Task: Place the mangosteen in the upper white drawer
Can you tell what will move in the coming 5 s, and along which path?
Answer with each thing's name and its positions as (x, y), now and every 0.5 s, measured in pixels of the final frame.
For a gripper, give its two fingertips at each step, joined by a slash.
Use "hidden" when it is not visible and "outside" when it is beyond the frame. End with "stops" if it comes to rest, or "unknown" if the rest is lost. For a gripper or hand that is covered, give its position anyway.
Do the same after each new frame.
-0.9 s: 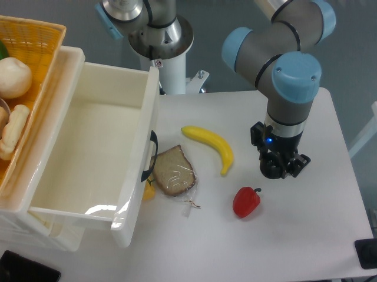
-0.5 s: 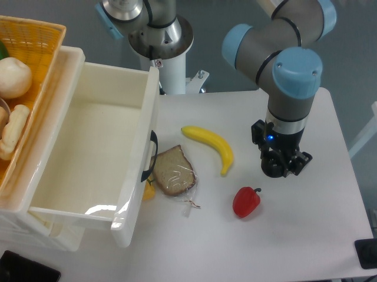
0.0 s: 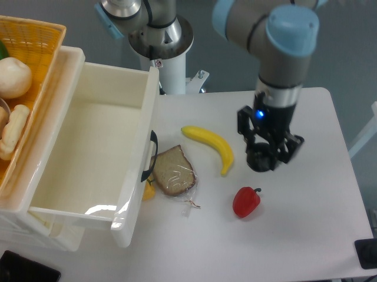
dark round mangosteen: (261, 158) (204, 122) (147, 118) (104, 121) (106, 146) (107, 172) (108, 199) (106, 209) stops
gripper: (266, 168)/(256, 161) (199, 128)/(189, 120) (122, 120)/(115, 111) (105, 126)/(99, 115) (103, 145)/(97, 133) (108, 157)/(96, 129) (104, 157)/(91, 128) (151, 162)/(124, 136) (214, 175)/(182, 153) (246, 188)/(215, 170) (280, 189)/(252, 169)

